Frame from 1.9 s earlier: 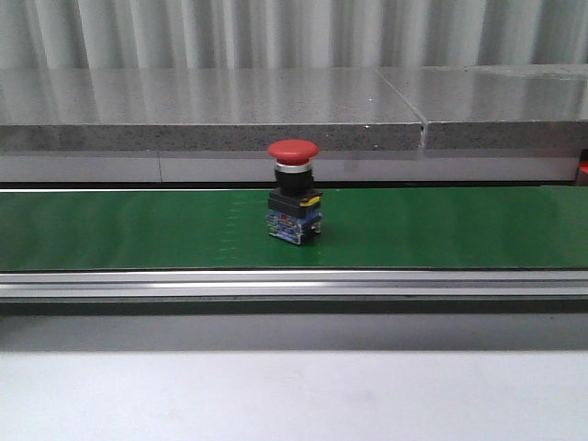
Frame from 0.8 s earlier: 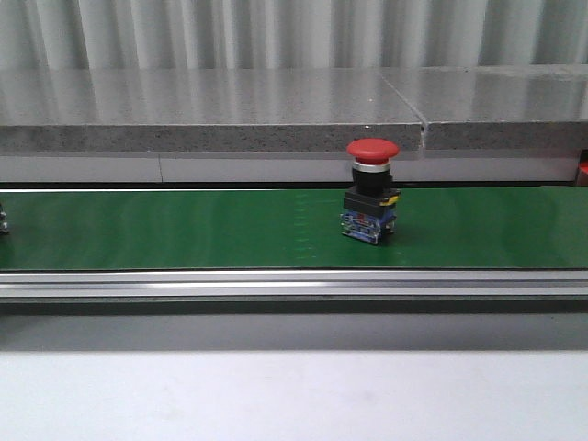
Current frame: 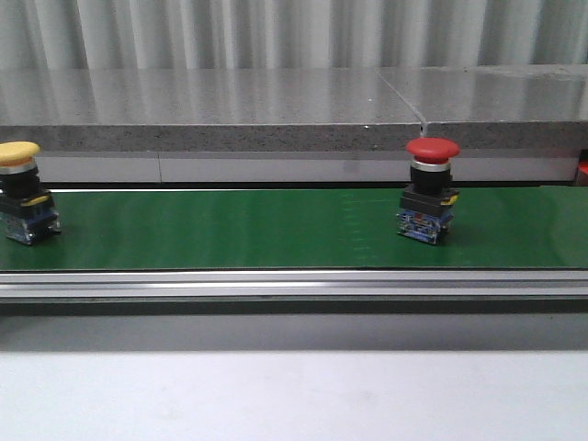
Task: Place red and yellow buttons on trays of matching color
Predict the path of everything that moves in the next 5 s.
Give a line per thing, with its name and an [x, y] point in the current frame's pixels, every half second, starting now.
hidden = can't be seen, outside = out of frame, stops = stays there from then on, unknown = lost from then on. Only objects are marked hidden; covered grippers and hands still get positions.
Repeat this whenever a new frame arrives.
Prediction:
red mushroom button: [428, 191] [464, 191] [502, 190] [538, 190] [574, 190] [586, 204] hidden hidden hidden hidden hidden
yellow mushroom button: [24, 194] [55, 193] [91, 193] [126, 192] [162, 191] [197, 191] [231, 191] [270, 191] [305, 190] [343, 190] [377, 190]

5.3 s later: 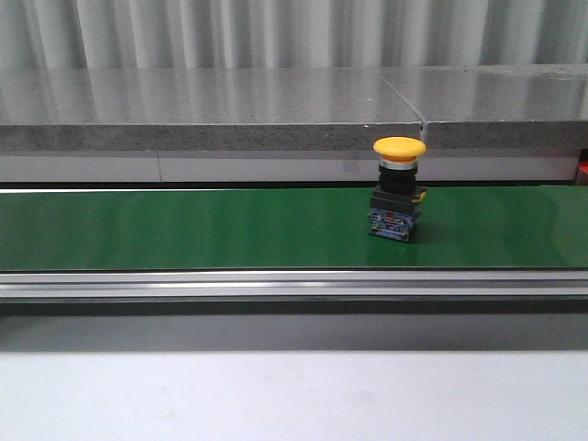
yellow mushroom button: [397, 189] [433, 189] [468, 189] [508, 189] [547, 188] [580, 188] hidden hidden hidden hidden hidden

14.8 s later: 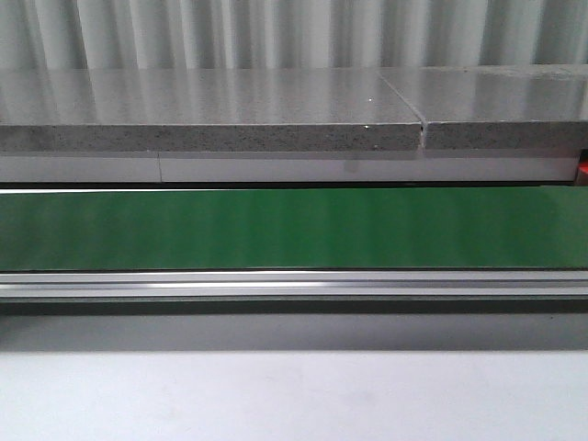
red mushroom button: hidden hidden hidden [4, 192] [31, 191] [64, 190] [99, 189] [134, 189] [169, 189] [204, 188] [238, 188]

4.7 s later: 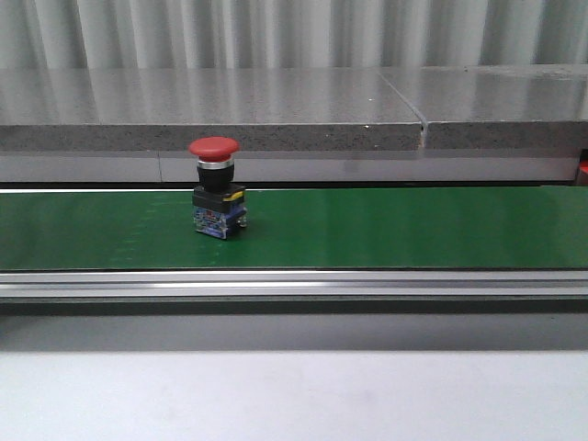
red mushroom button: [218, 188] [252, 188] [286, 188] [321, 187] [355, 187] [390, 186] [424, 186] [459, 186] [495, 186] [531, 186] [565, 185]
yellow mushroom button: hidden hidden hidden hidden [0, 220] [2, 203] [17, 190] [44, 188] [77, 187] [111, 187] [144, 186]

